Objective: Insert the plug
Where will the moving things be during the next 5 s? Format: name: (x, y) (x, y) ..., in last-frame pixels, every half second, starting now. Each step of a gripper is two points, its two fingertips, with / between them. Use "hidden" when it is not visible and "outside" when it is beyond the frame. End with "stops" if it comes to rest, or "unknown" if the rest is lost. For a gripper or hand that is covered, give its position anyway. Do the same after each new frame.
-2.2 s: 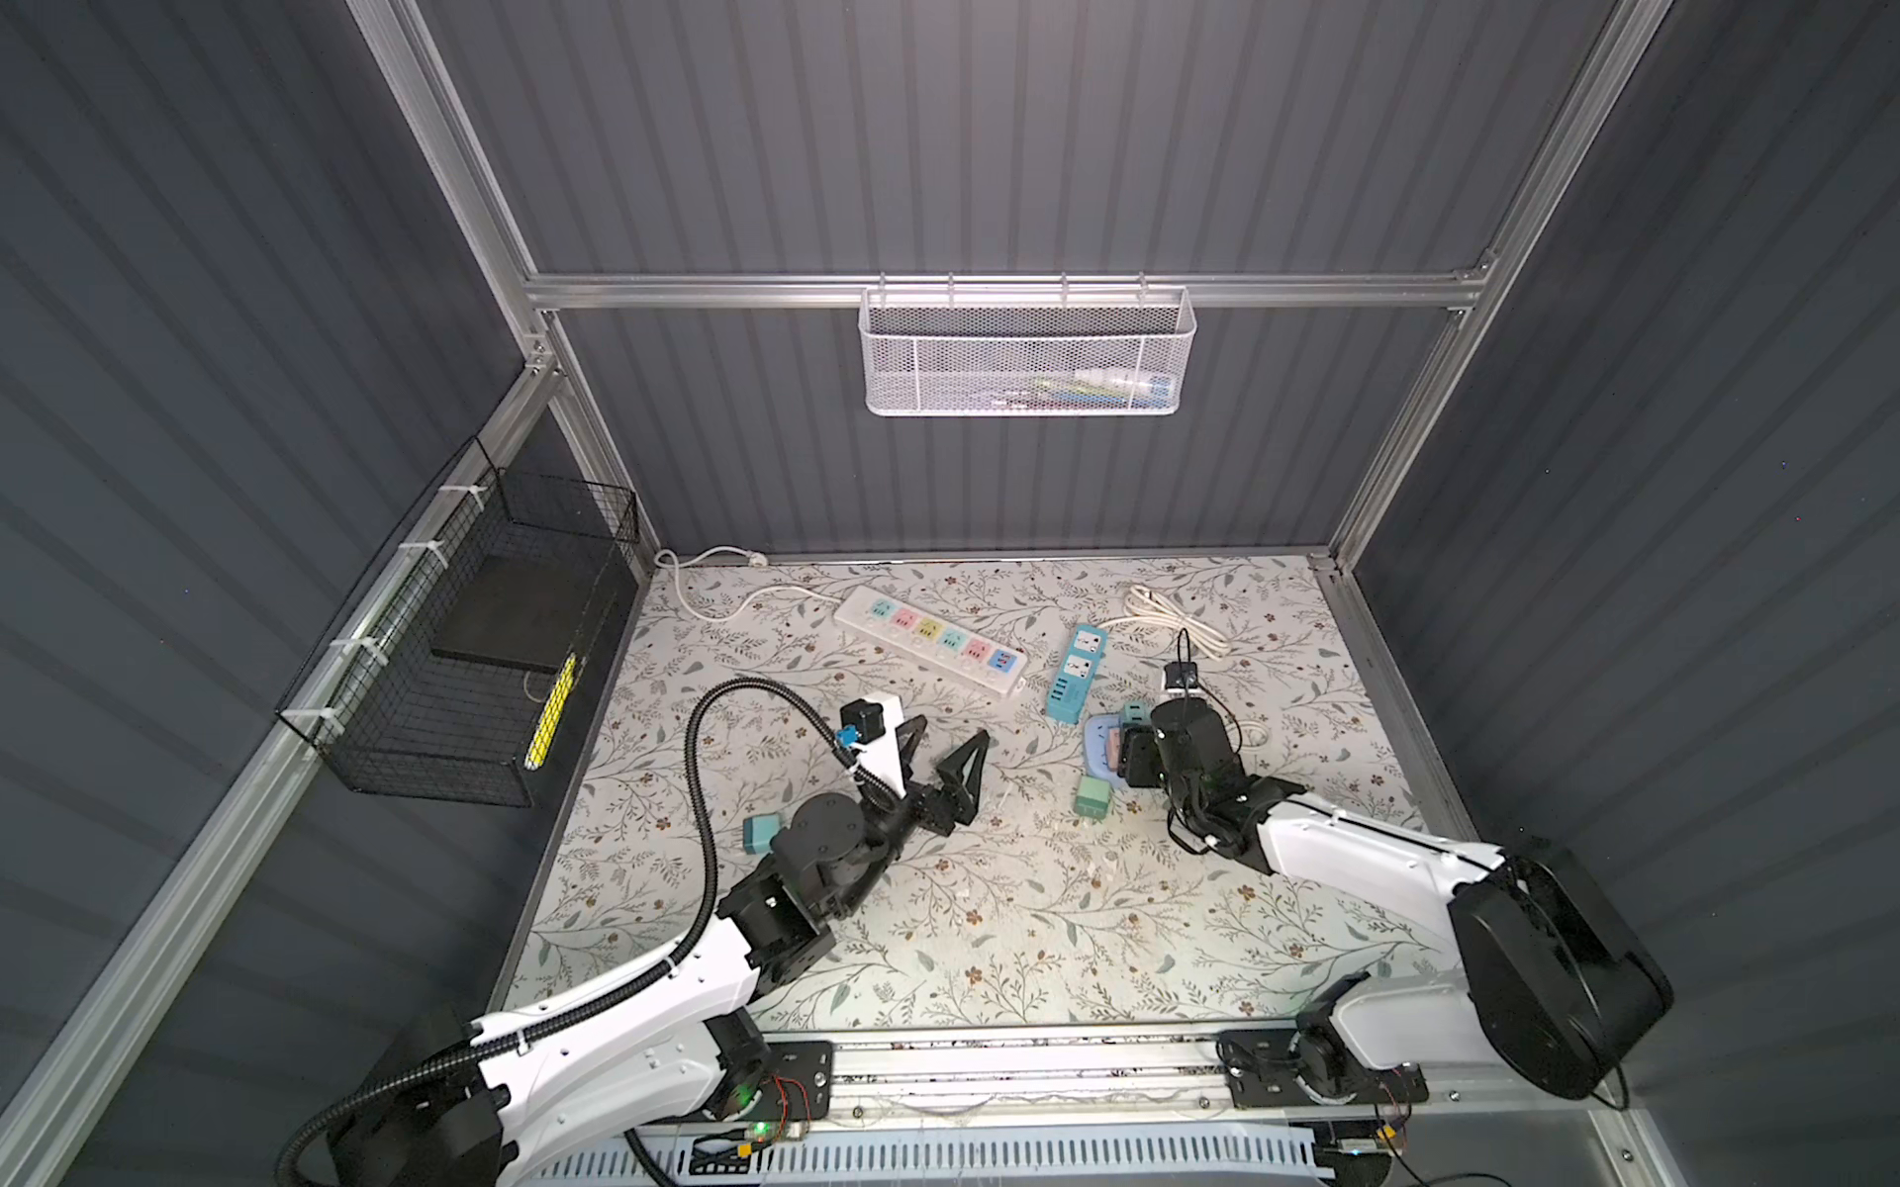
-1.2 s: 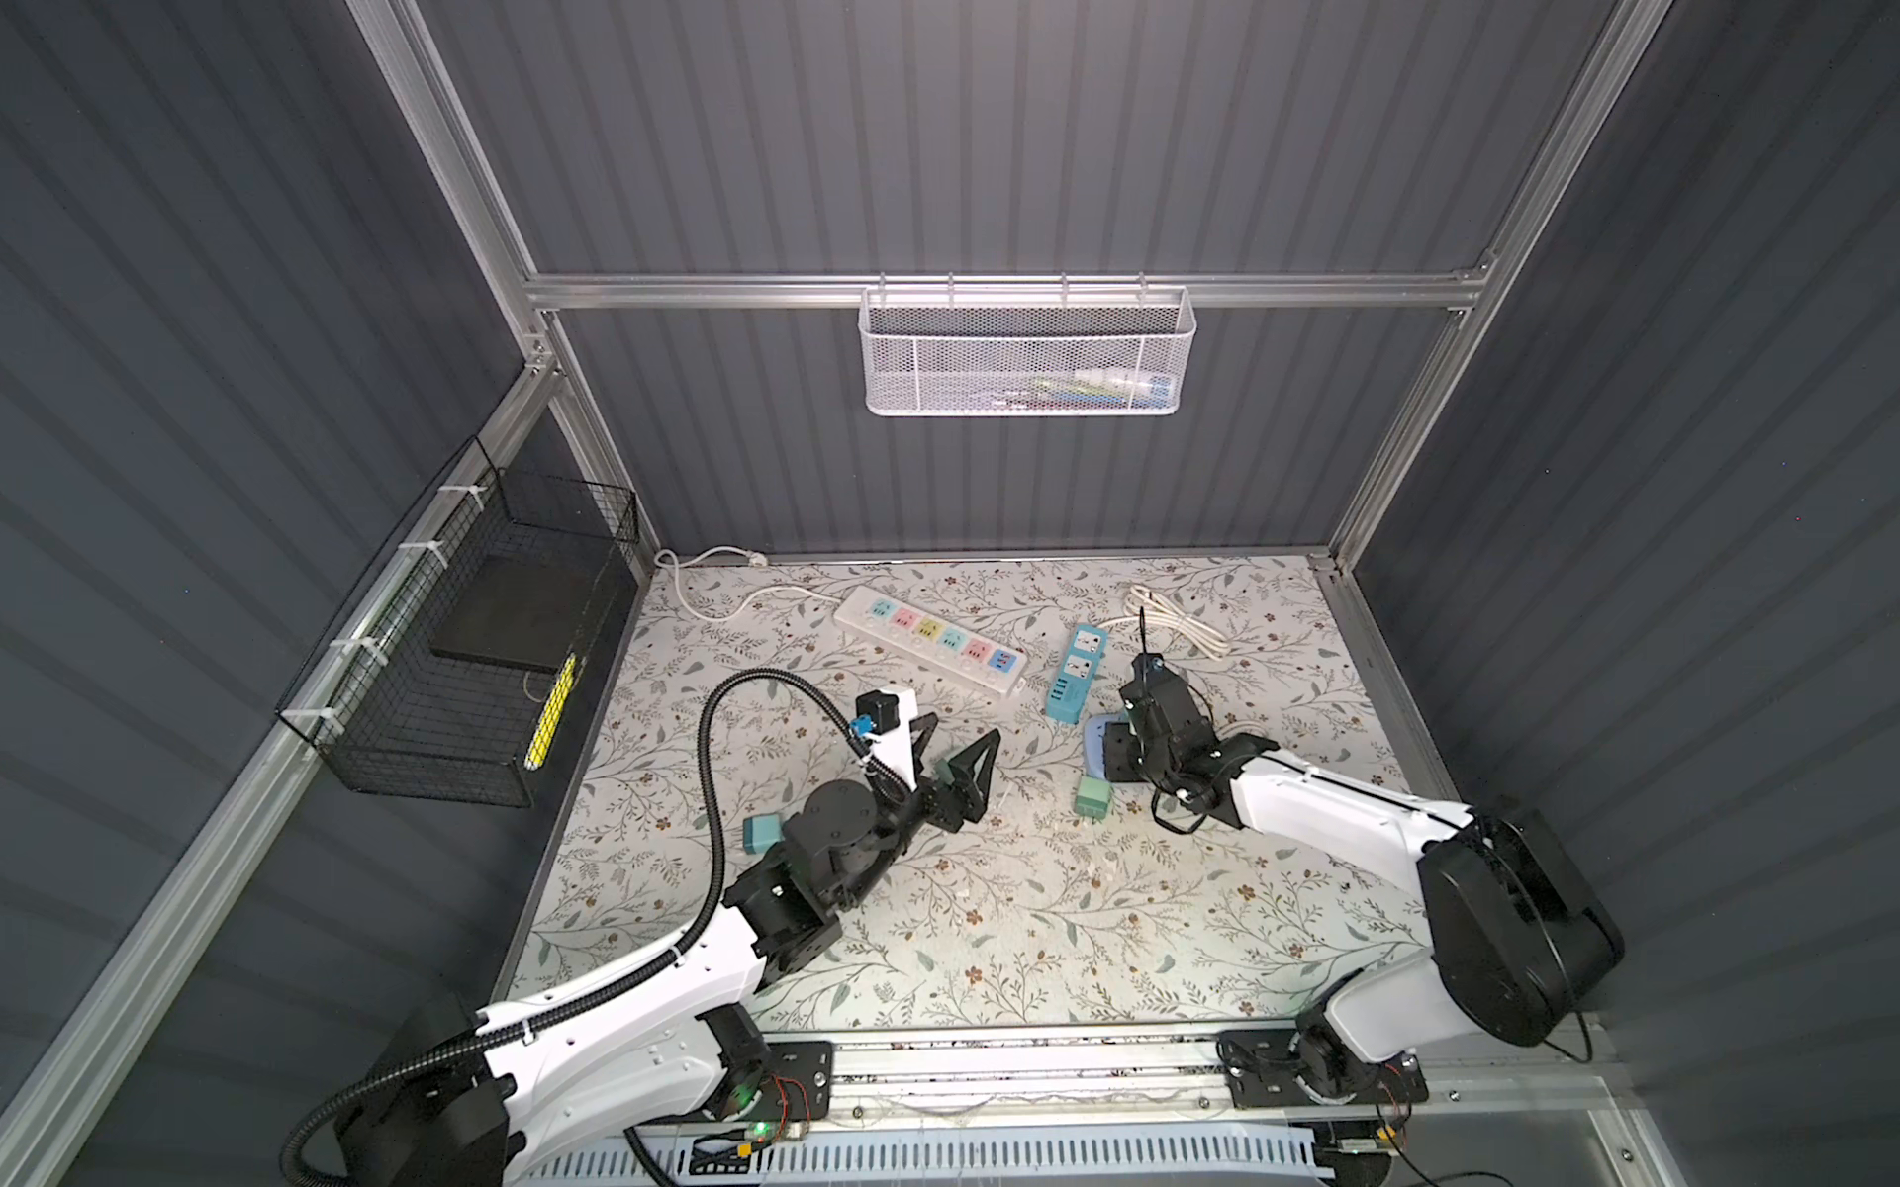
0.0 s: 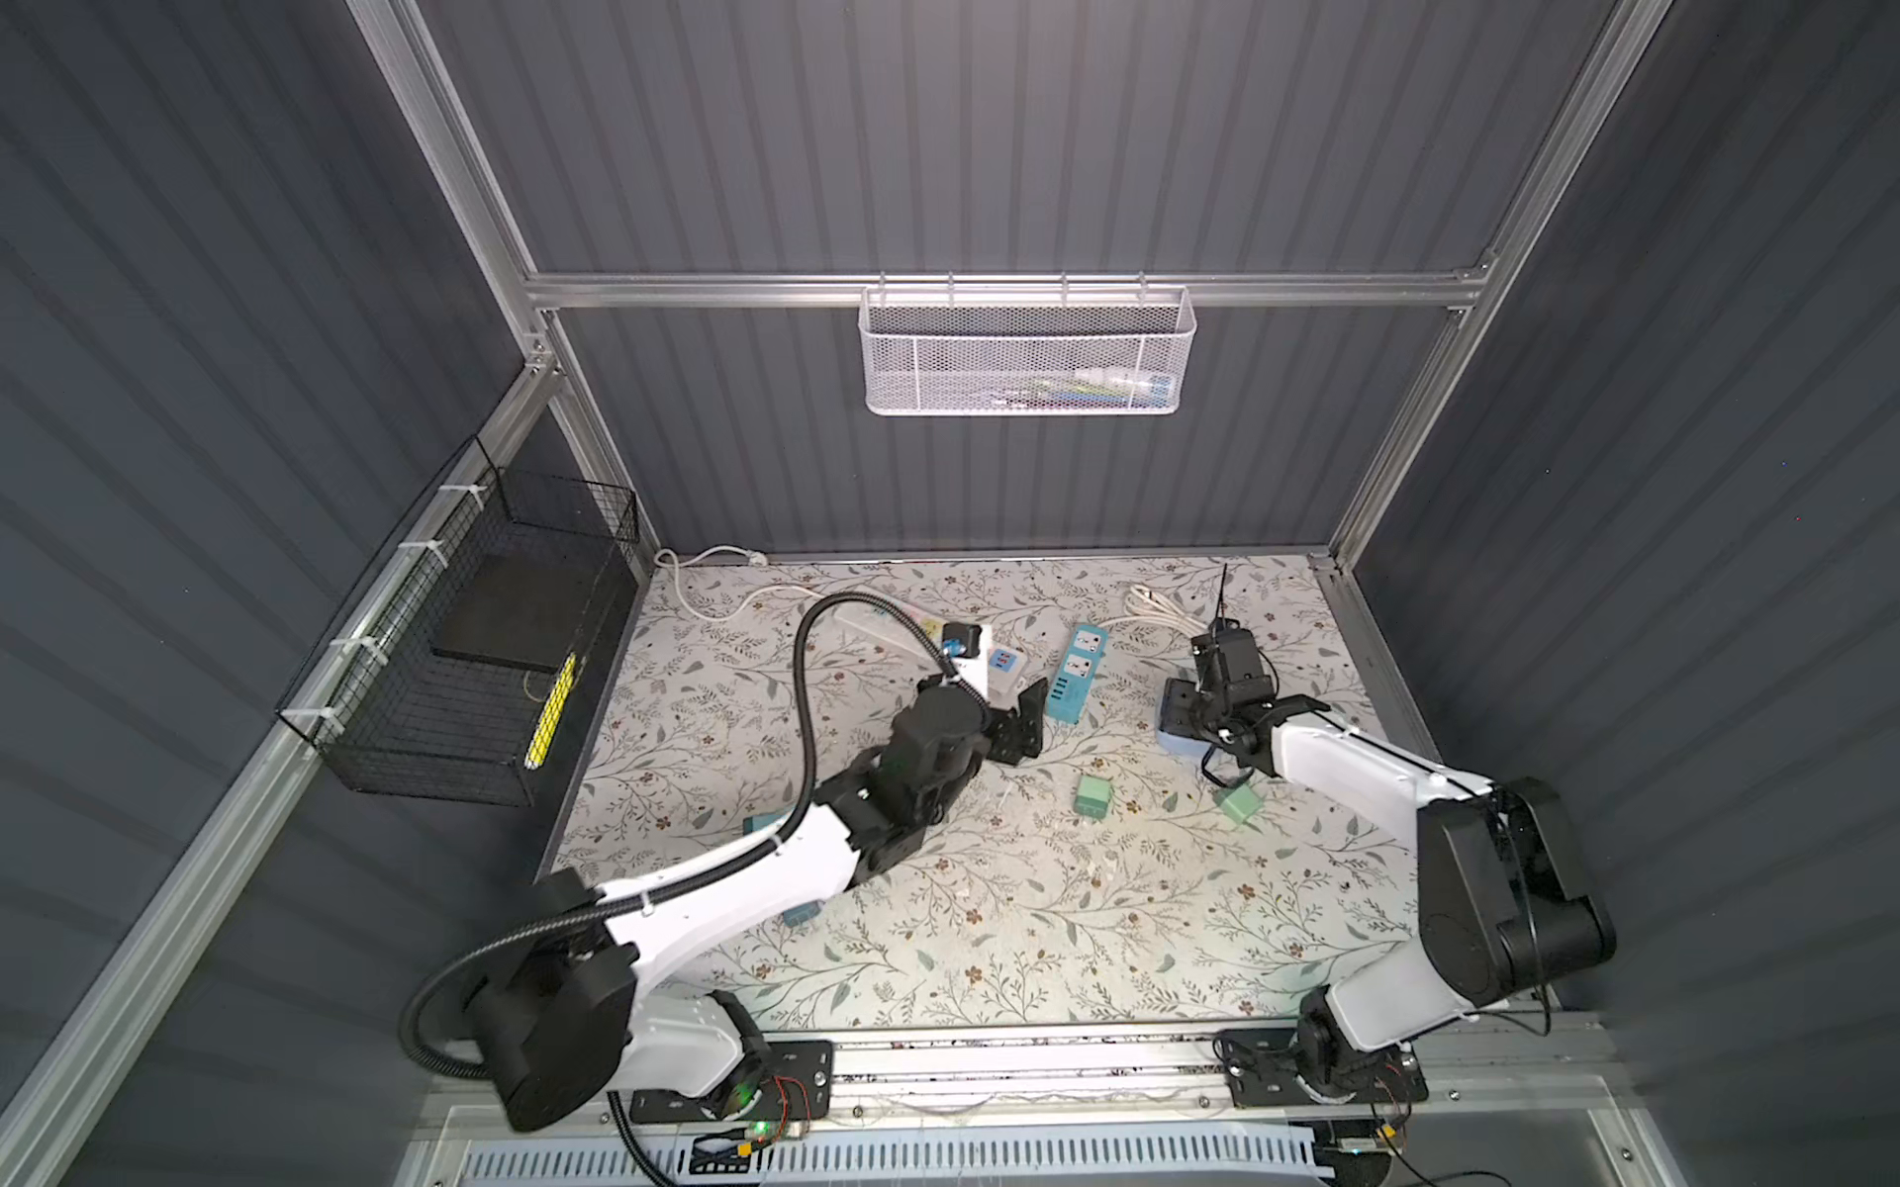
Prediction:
teal power strip: (1075, 671) hidden hidden hidden (1081, 751) stops
bundled white cable: (1176, 620) (1176, 620) (1176, 620) (1176, 620) (1159, 648) (1152, 662) stops
robot's left gripper: (975, 674)/(1043, 686) (1052, 654)/(1115, 679) (1048, 686)/(1099, 711) (1057, 704)/(1089, 720) (1049, 757)/(1083, 768) (1058, 815)/(1108, 825) (958, 723)/(1027, 722) (905, 737)/(979, 734) stops
robot's right gripper: (1166, 703)/(1212, 711) (1186, 702)/(1249, 715) (1185, 732)/(1241, 744) (1185, 734)/(1234, 745) (1185, 741)/(1233, 753) (1181, 757)/(1232, 769) (1119, 778)/(1161, 777) (1098, 796)/(1132, 791) (1101, 806)/(1138, 801) stops

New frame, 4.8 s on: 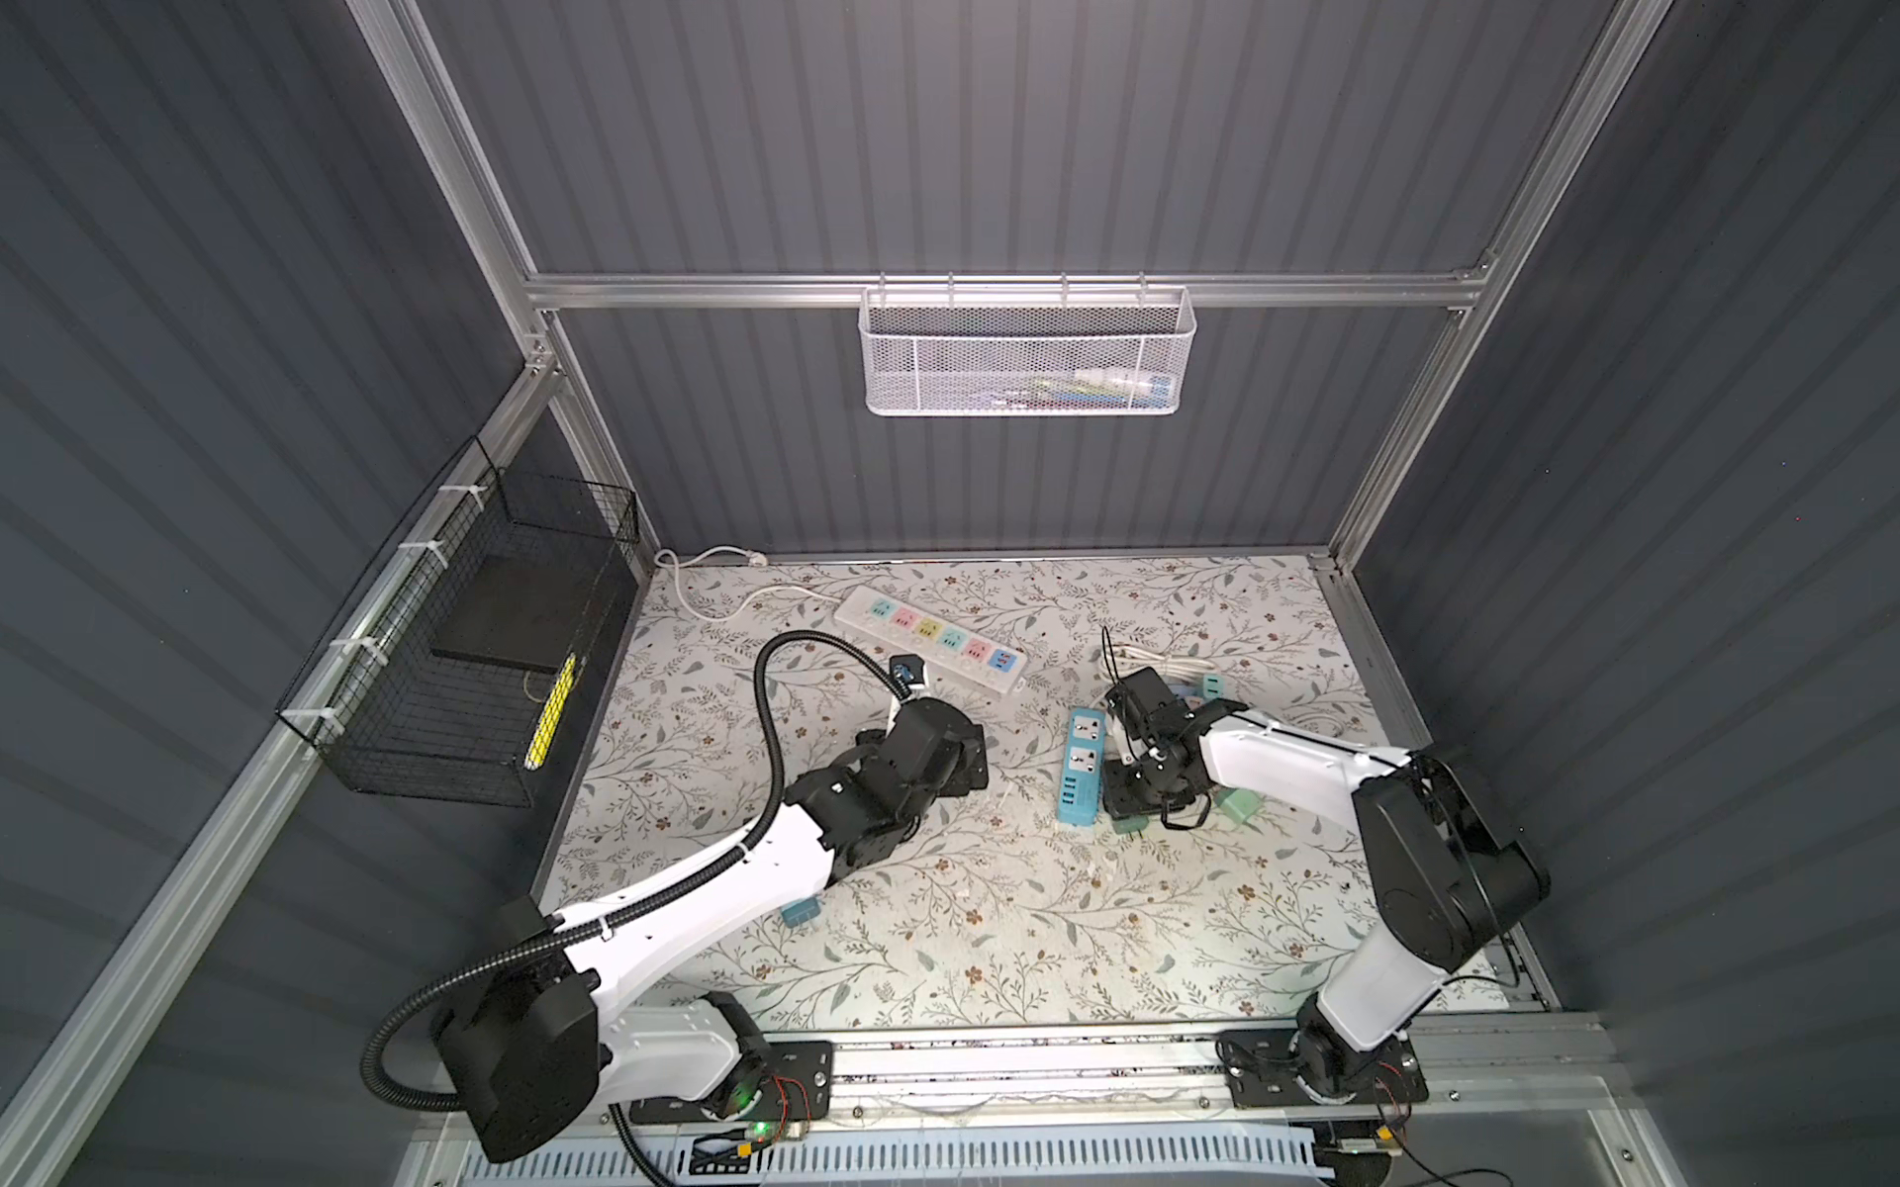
green plug: (1128, 813) (1116, 813) (1015, 849) hidden hidden hidden hidden hidden hidden (1027, 798) (1041, 782)
robot's left gripper: (902, 737)/(975, 733) (894, 733)/(968, 729) (830, 766)/(906, 751) (819, 778)/(892, 761) (885, 796)/(948, 800) (967, 851)/(1020, 870) (971, 855)/(1006, 869) (972, 846)/(1005, 863) (981, 837)/(1008, 853) (1002, 811)/(1027, 833) (1038, 773)/(1063, 798)
robot's right gripper: (1106, 807)/(1137, 803) (1096, 809)/(1126, 804) (996, 839)/(1027, 833) (981, 849)/(1024, 849) (1019, 799)/(1060, 803) (1130, 777)/(1173, 785) (1126, 786)/(1168, 792) (1124, 787)/(1167, 793) (1122, 789)/(1165, 795) (1118, 781)/(1148, 780) (1076, 782)/(1103, 776)

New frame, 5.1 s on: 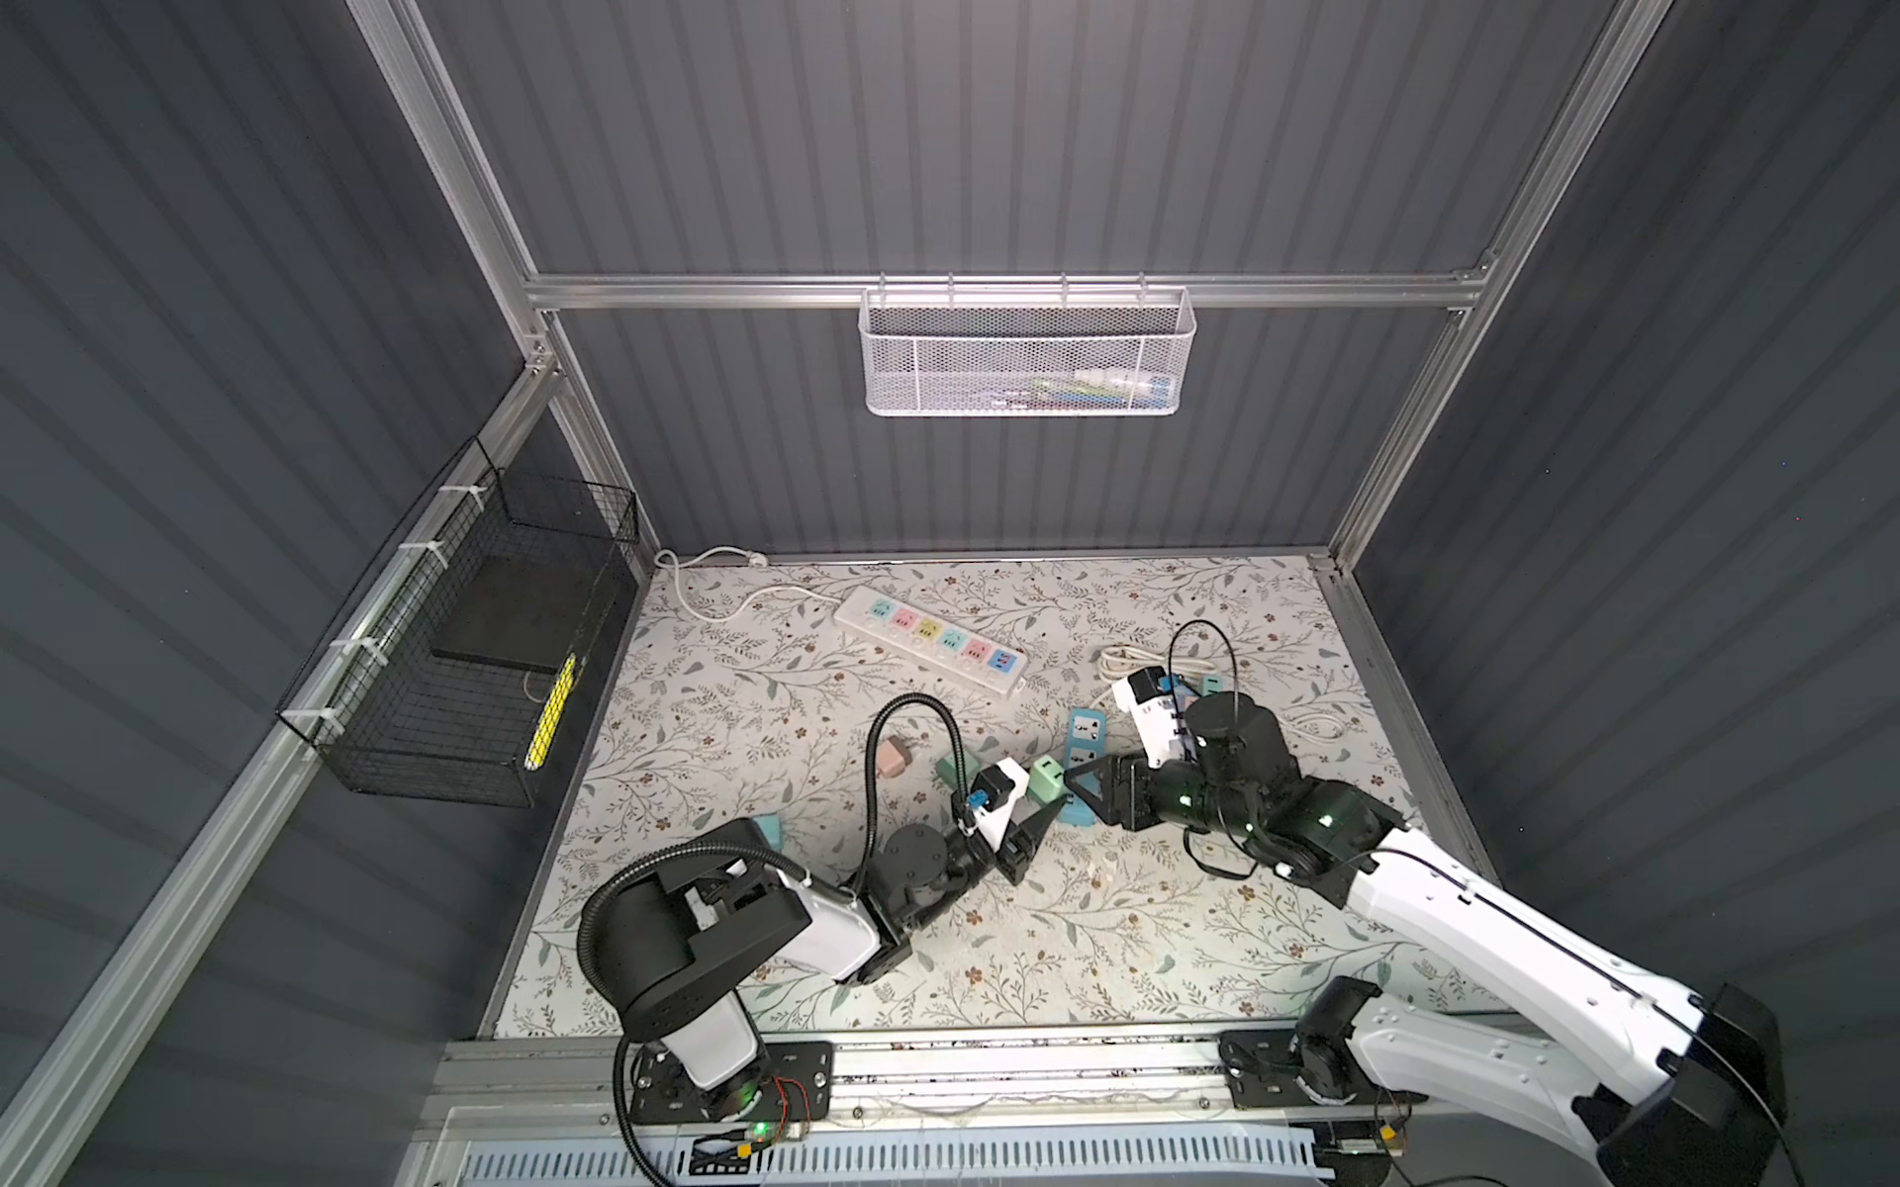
green plug: (1045, 777) (1042, 762) (1062, 753) (1095, 741) (1128, 730) (1137, 718) hidden hidden hidden hidden hidden
robot's left gripper: (1038, 771)/(1063, 795) (1039, 760)/(1065, 783) (1027, 752)/(1062, 777) (979, 747)/(1015, 753) (1017, 796)/(1037, 798) (1067, 835)/(1085, 839) (1008, 790)/(1035, 795) (980, 795)/(1009, 800) (970, 793)/(999, 799) stops
robot's right gripper: (1065, 778)/(1093, 771) (1034, 771)/(1059, 764) (1035, 762)/(1052, 756) (1074, 727)/(1094, 723) (1117, 735)/(1138, 732) (1127, 718)/(1147, 718) (1099, 736)/(1118, 736) (1096, 719)/(1116, 721) stops

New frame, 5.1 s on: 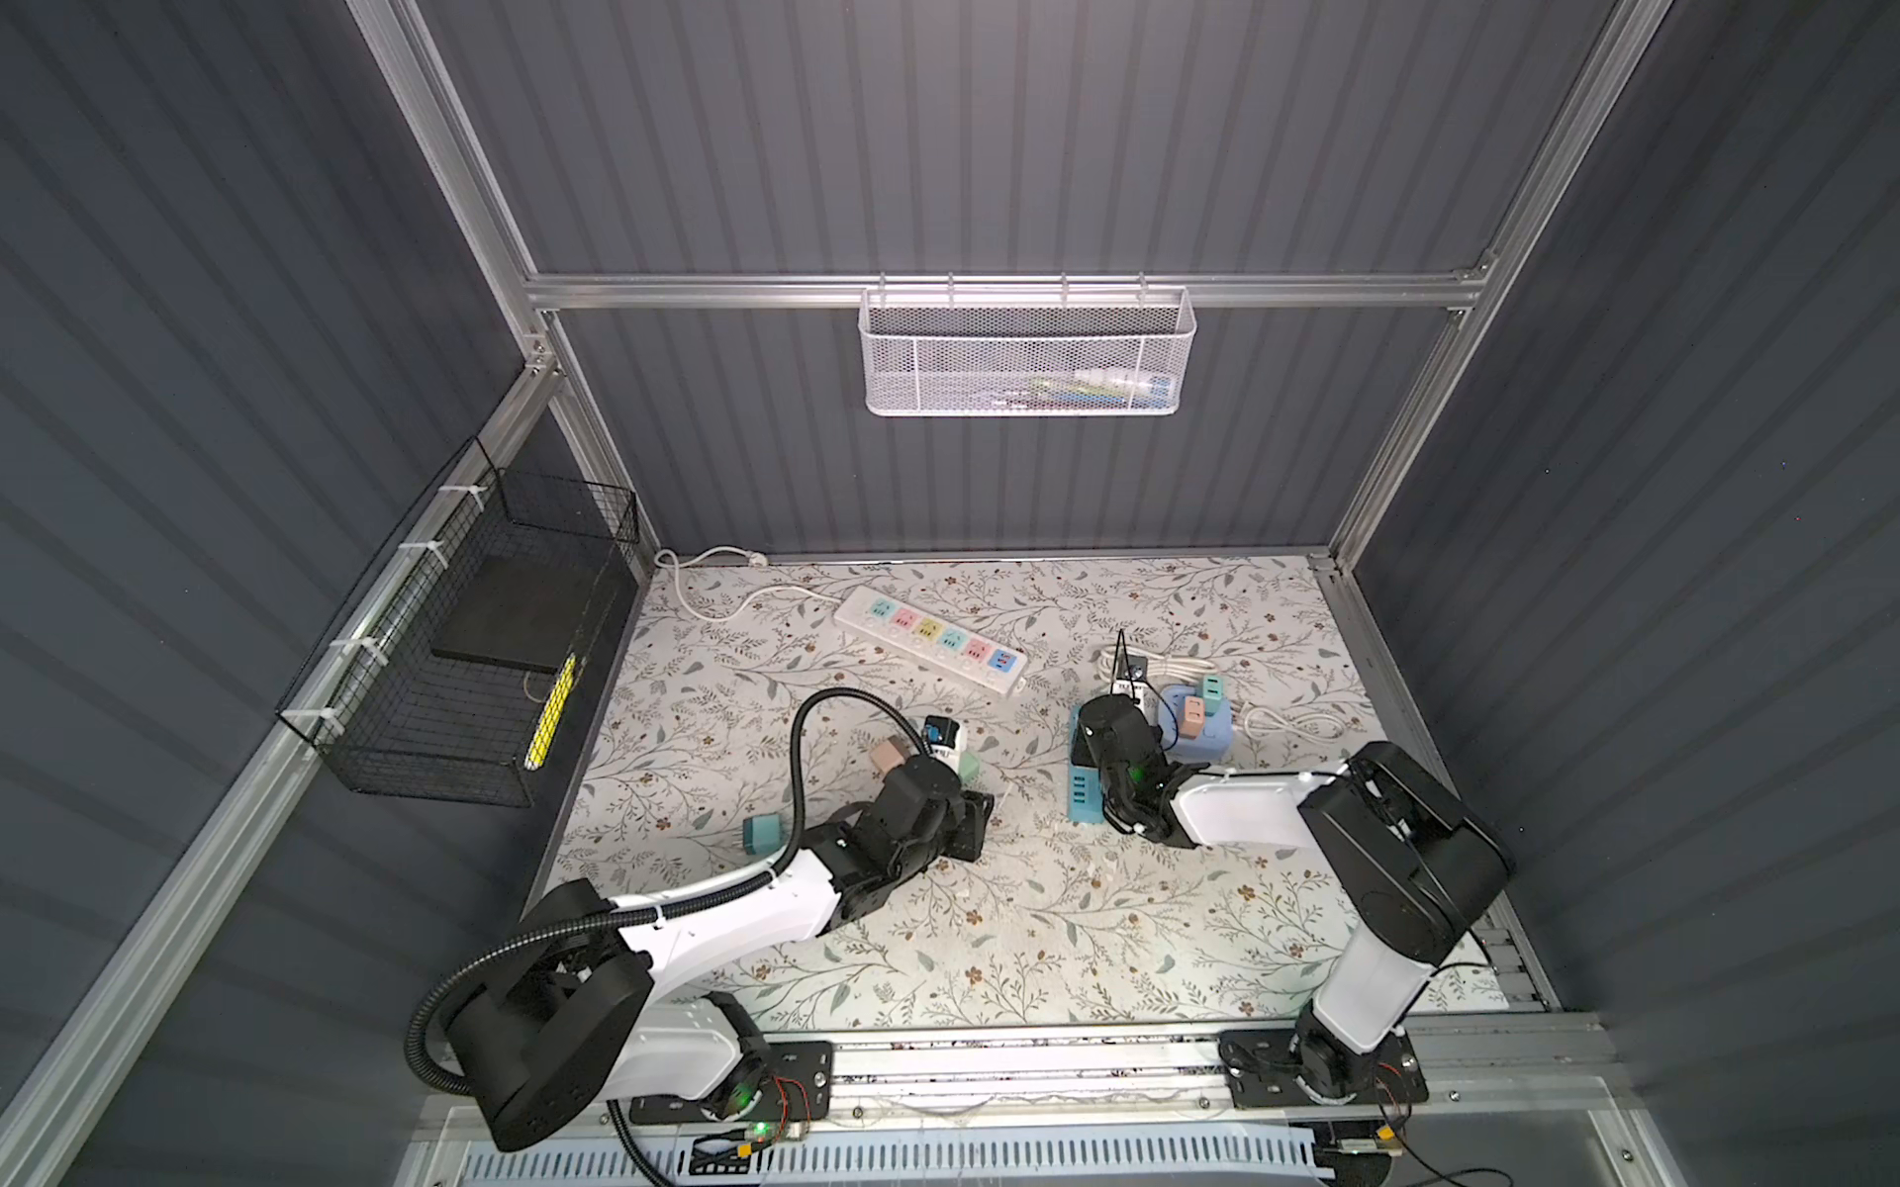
robot's right gripper: (1092, 709)/(1111, 711) (1083, 713)/(1103, 715) (1079, 715)/(1098, 719) (1062, 723)/(1104, 726) (1068, 669)/(1116, 672) (1072, 685)/(1110, 687) (1072, 697)/(1110, 699) (1074, 704)/(1098, 705) (1077, 706)/(1096, 706) (1078, 699)/(1097, 700) (1092, 701)/(1119, 701)

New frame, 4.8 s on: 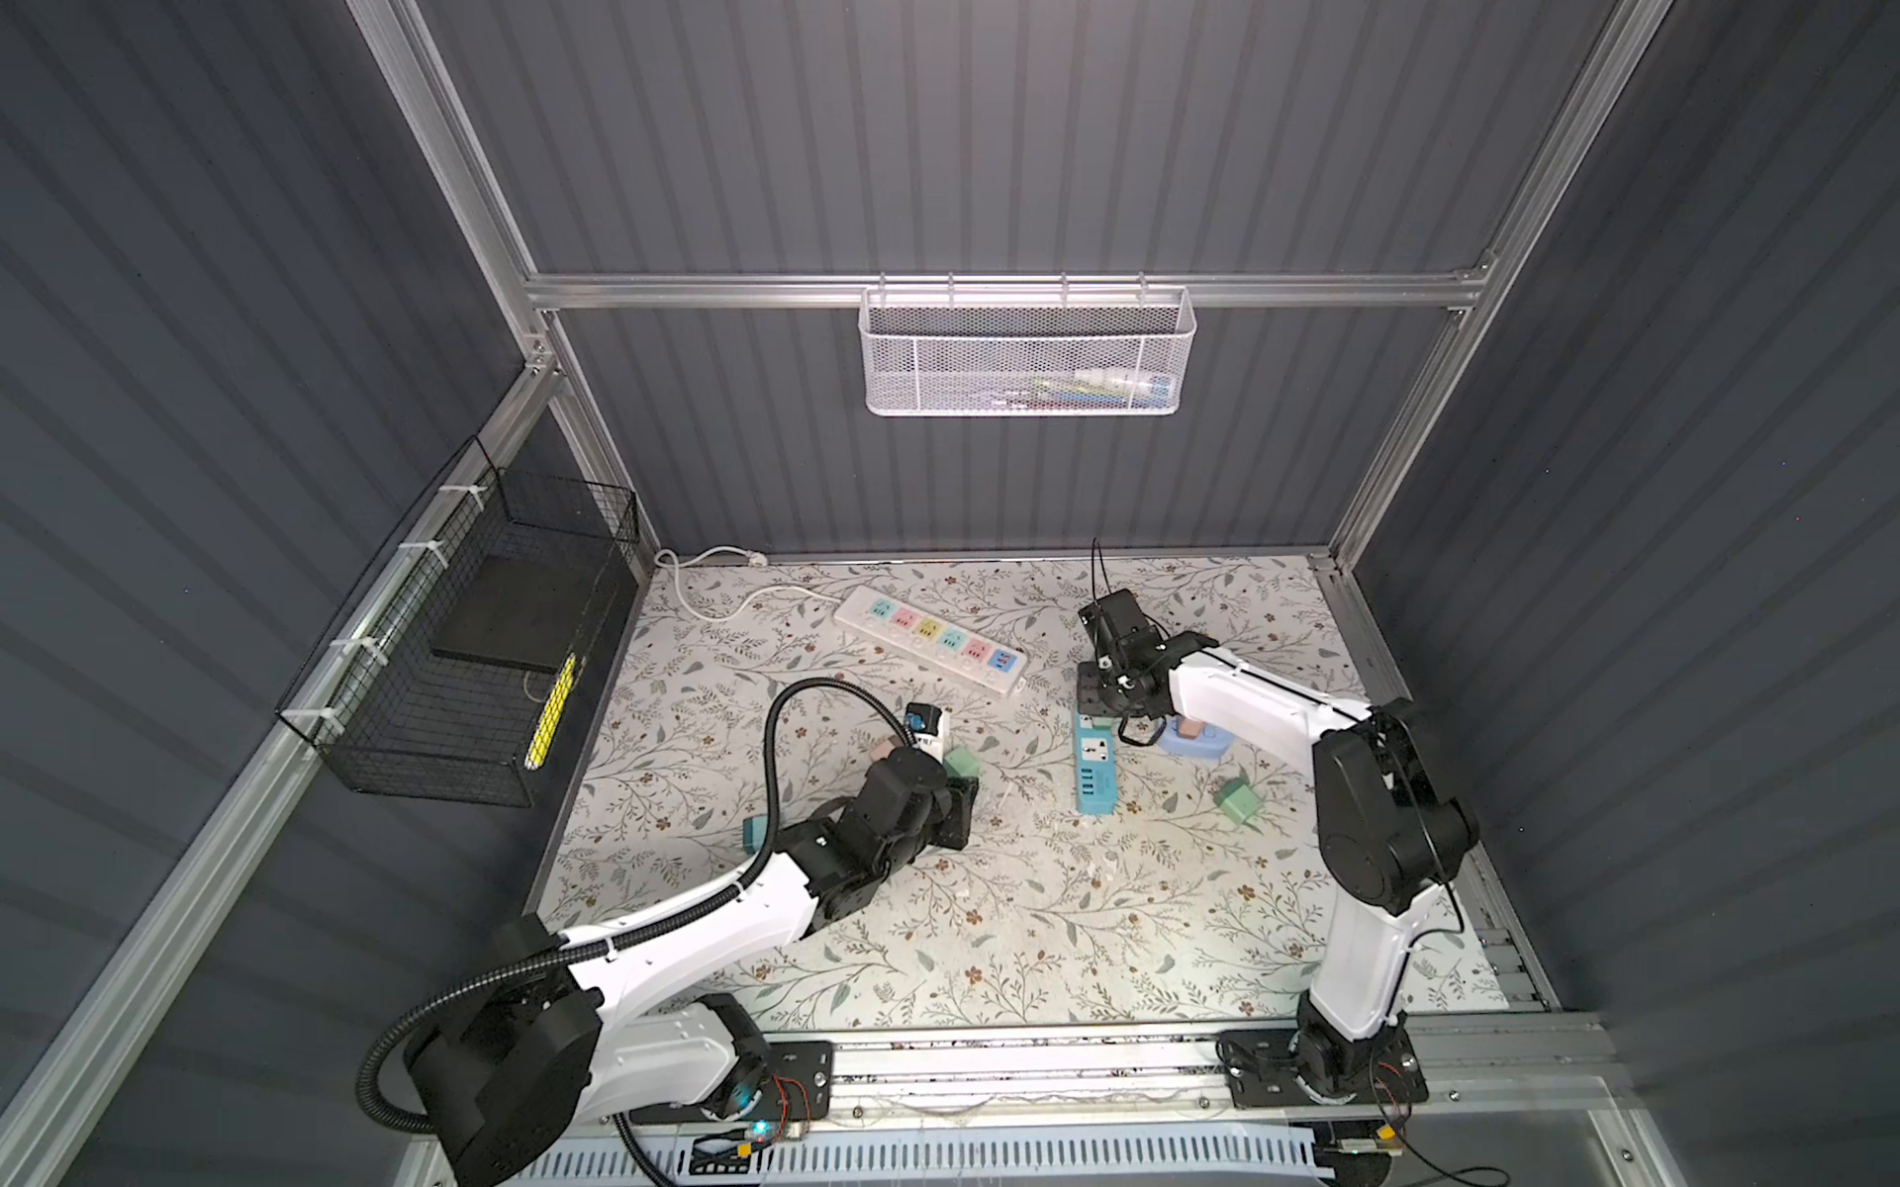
green plug: (959, 766) hidden hidden hidden hidden hidden (1042, 789) (1070, 780) (1078, 772) (1087, 760) hidden
robot's left gripper: (943, 778)/(976, 783) (944, 746)/(1011, 757) (940, 734)/(994, 744) (949, 764)/(999, 777) (949, 775)/(986, 788) (962, 779)/(989, 791) (1032, 784)/(1055, 808) (1062, 773)/(1083, 800) (1060, 775)/(1082, 803) (962, 739)/(1015, 755) (881, 787)/(944, 781)
robot's right gripper: (1093, 696)/(1112, 697) (1095, 682)/(1142, 681) (1128, 736)/(1183, 740) (1145, 751)/(1202, 757) (1141, 757)/(1197, 763) (1136, 762)/(1189, 767) (1118, 773)/(1146, 773) (1076, 777)/(1097, 775) (1065, 781)/(1076, 779) (1110, 749)/(1128, 748) (1118, 750)/(1138, 750)

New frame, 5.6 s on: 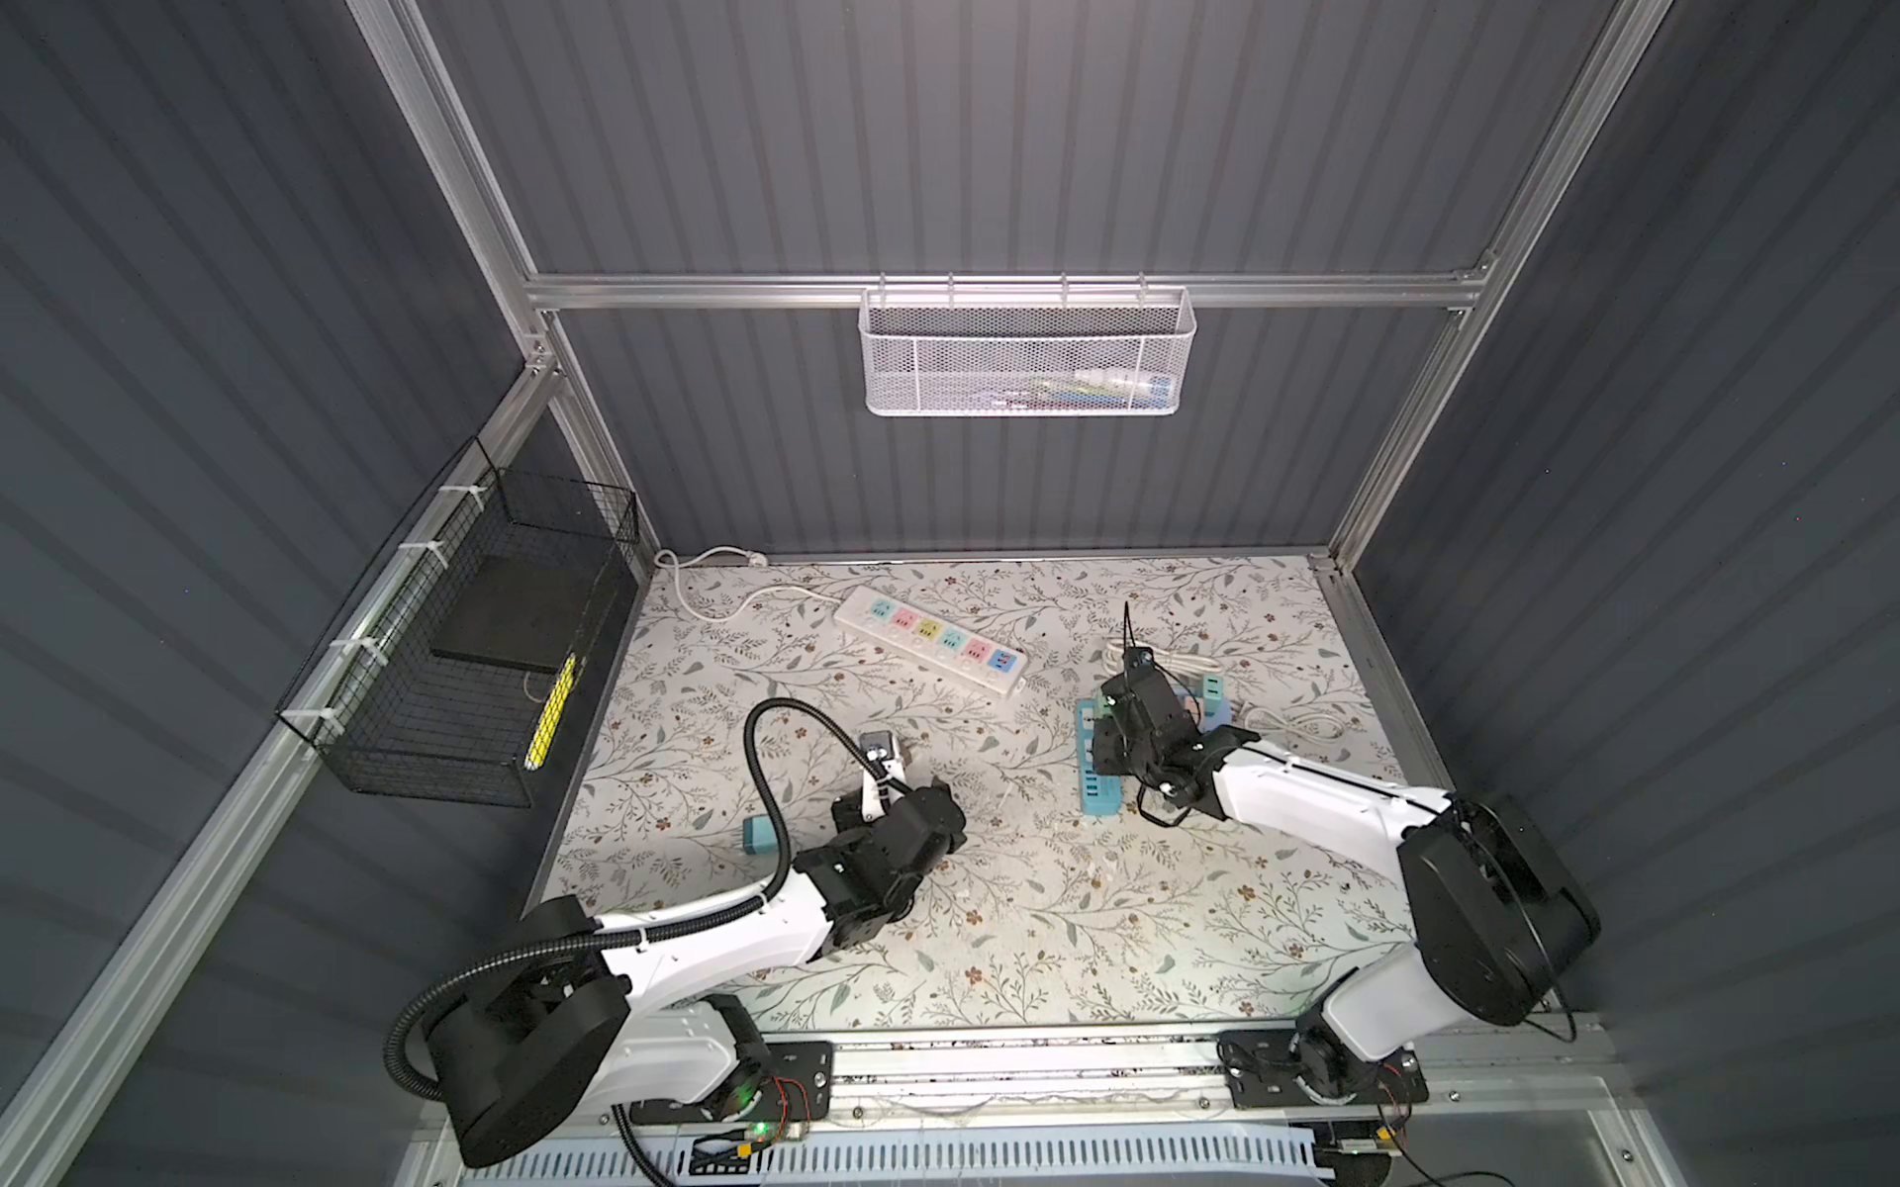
teal power strip: (1098, 757) (1098, 757) (1096, 753) (1095, 750) (1094, 749) (1092, 748) (1092, 748) (1092, 748) hidden hidden (1110, 688)
green plug: (1104, 709) hidden hidden hidden hidden hidden hidden (1092, 703) hidden hidden (1107, 659)
bundled white cable: (1158, 659) (1158, 659) (1158, 659) (1158, 659) (1158, 659) (1158, 659) (1158, 659) (1158, 658) (1165, 652) (1186, 634) (1202, 620)
robot's left gripper: (869, 791)/(936, 782) (861, 793)/(930, 783) (852, 792)/(921, 781) (851, 793)/(921, 781) (841, 792)/(915, 780) (824, 766)/(903, 750) (830, 762)/(910, 748) (833, 759)/(913, 745) (837, 749)/(916, 735) (849, 742)/(926, 728) (857, 672)/(929, 645)
robot's right gripper: (1103, 734)/(1122, 734) (1100, 739)/(1119, 739) (1098, 735)/(1117, 736) (1092, 731)/(1111, 732) (1082, 744)/(1121, 743) (1088, 714)/(1132, 714) (1101, 728)/(1132, 727) (1060, 758)/(1118, 759) (1067, 790)/(1110, 792) (1093, 742)/(1127, 746) (1089, 699)/(1147, 702)

